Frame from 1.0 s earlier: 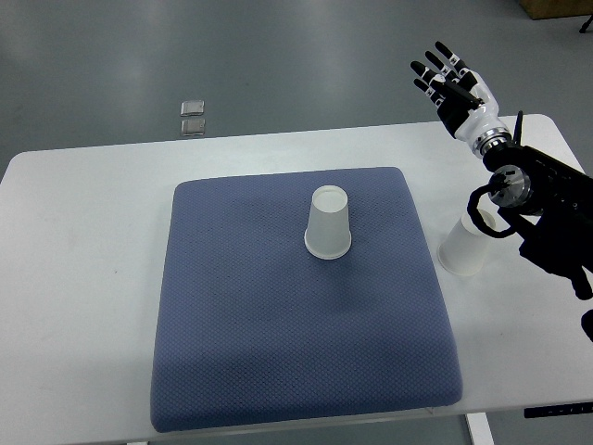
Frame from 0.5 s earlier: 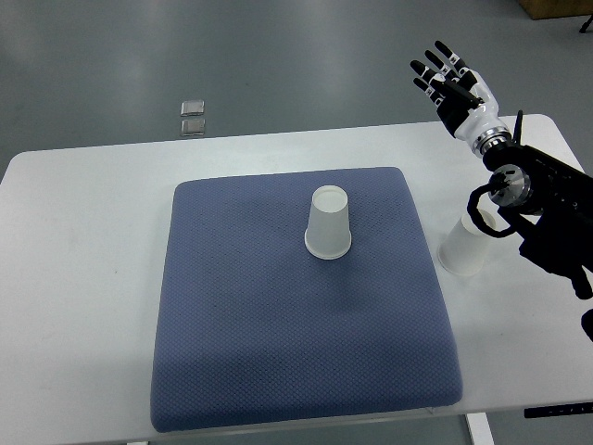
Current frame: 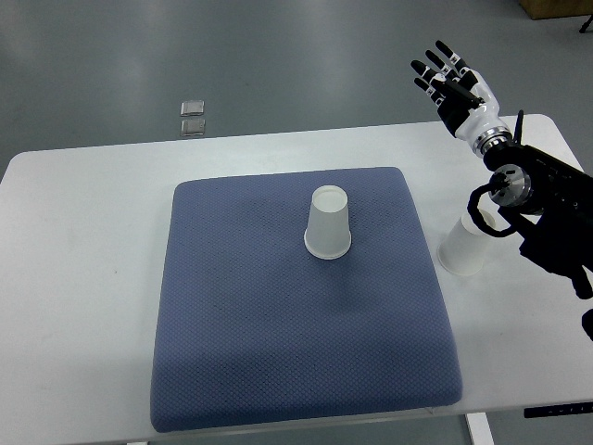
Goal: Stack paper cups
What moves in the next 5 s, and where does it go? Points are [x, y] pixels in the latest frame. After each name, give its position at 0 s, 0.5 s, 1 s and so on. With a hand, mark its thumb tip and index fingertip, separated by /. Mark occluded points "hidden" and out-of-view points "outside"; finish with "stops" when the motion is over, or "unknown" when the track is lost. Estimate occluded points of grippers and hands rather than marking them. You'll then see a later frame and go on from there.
white paper cup: [466, 244] [466, 244] [466, 244] [466, 244] [466, 244] [466, 244] [466, 244] [466, 244] [464, 239] [460, 226] [436, 190]
five-fingered robot hand: [480, 101]/[438, 42] [484, 94]/[441, 34] [482, 138]/[437, 82] [481, 181]/[432, 129] [479, 225]/[428, 176] [491, 241]/[437, 200] [493, 252]/[437, 216] [483, 256]/[429, 222] [482, 249]/[437, 221] [475, 235]/[440, 213] [452, 198]/[416, 180]

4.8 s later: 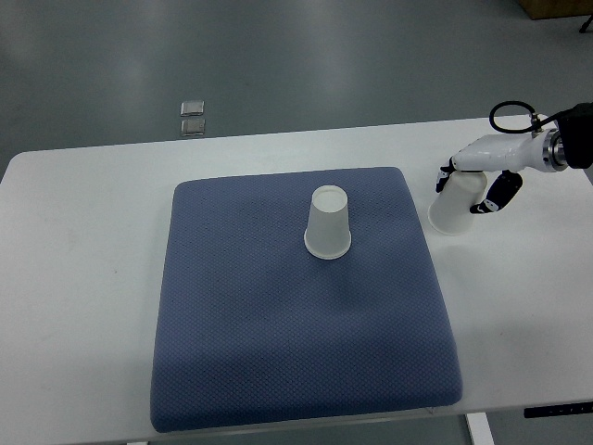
white paper cup: [457, 202] [406, 173] [352, 154] [329, 175] [325, 180] [326, 181] [327, 198] [328, 220] stops
five-fingered robot hand: [472, 210]/[437, 191] [424, 179]/[384, 164] [372, 159]/[327, 147] [347, 179]/[303, 170] [342, 186]/[299, 176] [343, 187]/[301, 176] [348, 188]/[298, 171] [363, 183]/[301, 156] [406, 150]/[345, 112] [450, 116]/[390, 68] [485, 90]/[425, 33]

